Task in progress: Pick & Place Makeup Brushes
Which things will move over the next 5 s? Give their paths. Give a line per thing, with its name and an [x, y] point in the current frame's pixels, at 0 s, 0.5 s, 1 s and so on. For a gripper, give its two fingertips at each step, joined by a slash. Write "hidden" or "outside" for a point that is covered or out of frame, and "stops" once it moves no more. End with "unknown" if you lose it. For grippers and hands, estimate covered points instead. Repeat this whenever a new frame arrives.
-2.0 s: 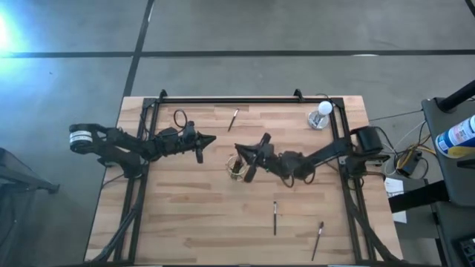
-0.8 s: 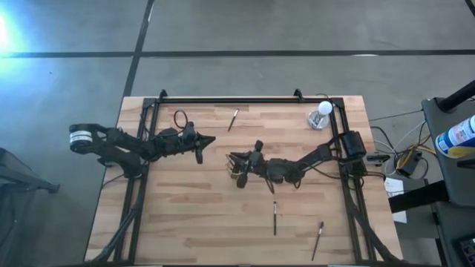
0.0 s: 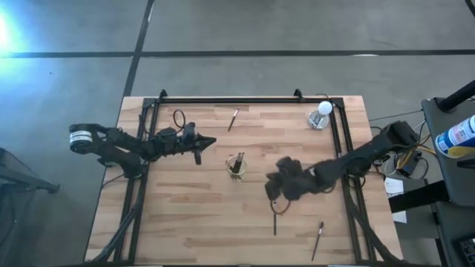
slim black makeup brush: [275, 218] [275, 218] [275, 218] [275, 218] [275, 218] [267, 205] [259, 188] [250, 171] [242, 166] [235, 165] [235, 164]
robot's right gripper: [267, 176]/[267, 176] [281, 209]/[283, 208] [272, 205]/[279, 204] [270, 204]/[273, 204] [269, 203]/[271, 202] [267, 201]/[267, 201] [259, 189]/[259, 189] [247, 168]/[247, 168] [242, 153]/[242, 153] [231, 157]/[231, 157] [232, 155]/[232, 155]

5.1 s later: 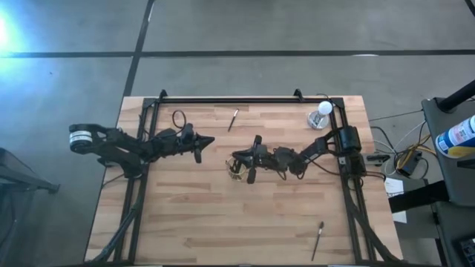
black and silver makeup brush: [233, 120] [233, 120] [233, 120] [233, 120] [231, 119] [228, 117] [225, 115] [227, 110] [235, 124] [241, 133] [244, 138]
robot's left gripper: [215, 139]/[215, 139] [218, 137]/[218, 137] [220, 125]/[220, 125] [233, 112]/[234, 113] [235, 109]/[239, 112] [232, 108]/[236, 110] [232, 108]/[232, 108] [233, 100]/[233, 100] [234, 108]/[234, 108] [242, 124]/[242, 124] [242, 125]/[242, 125]
robot's right gripper: [232, 155]/[233, 153] [233, 156]/[235, 151] [249, 153]/[249, 152] [269, 145]/[269, 145] [275, 144]/[275, 144] [274, 144]/[274, 144] [274, 144]/[274, 144] [275, 145]/[275, 145] [271, 140]/[271, 139] [251, 140]/[251, 133] [241, 133]/[241, 129]

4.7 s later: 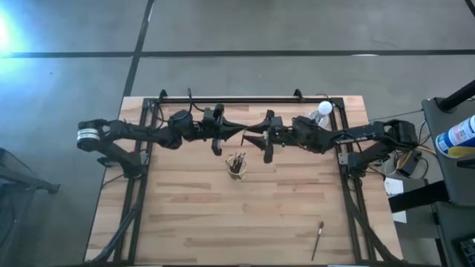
black and silver makeup brush: [243, 136] [245, 139] [239, 163] stops
robot's left gripper: [242, 125]/[242, 125] [241, 127]/[241, 127] [222, 131]/[222, 135] [218, 134]/[218, 138] [218, 135]/[219, 138] [218, 135]/[219, 138] [218, 137]/[219, 140] [213, 142]/[213, 142] stops
robot's right gripper: [244, 136]/[245, 129] [242, 135]/[242, 134] [236, 159]/[236, 158] [232, 160]/[232, 159] [234, 159]/[235, 158] [234, 159]/[235, 156] [243, 160]/[245, 156] [282, 187]/[282, 187] [322, 226]/[325, 226] stops

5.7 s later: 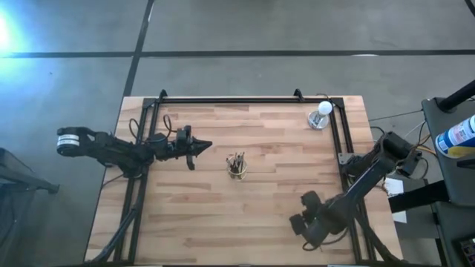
round-tipped makeup brush: [316, 234] [281, 201] [260, 182] [249, 172] [237, 162] [235, 163] stops
robot's left gripper: [212, 143]/[212, 143] [212, 143]/[212, 143] [212, 142]/[212, 142] [212, 140]/[212, 140] [212, 140]/[212, 140] [212, 140]/[212, 140] [207, 140]/[207, 140] [205, 140]/[205, 140] [202, 142]/[202, 142] [196, 146]/[196, 146] [193, 149]/[193, 149]
robot's right gripper: [307, 216]/[308, 216] [276, 197]/[276, 197] [249, 162]/[249, 161] [234, 152]/[234, 152] [232, 157]/[232, 155] [235, 157]/[235, 151] [234, 152]/[234, 152] [230, 153]/[230, 153] [241, 154]/[241, 154] [270, 154]/[270, 154] [290, 151]/[290, 151]

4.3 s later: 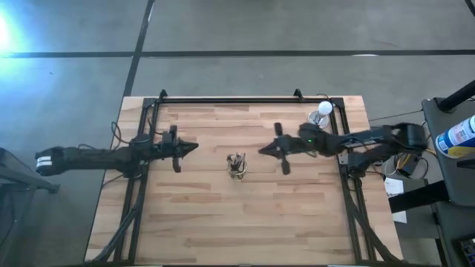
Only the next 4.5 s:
robot's left gripper: [198, 144]/[198, 144] [194, 150]/[194, 150] [190, 149]/[190, 149] [187, 147]/[187, 147] stops
robot's right gripper: [258, 153]/[258, 152] [284, 155]/[284, 154] [295, 150]/[295, 150] [300, 150]/[300, 150] stops

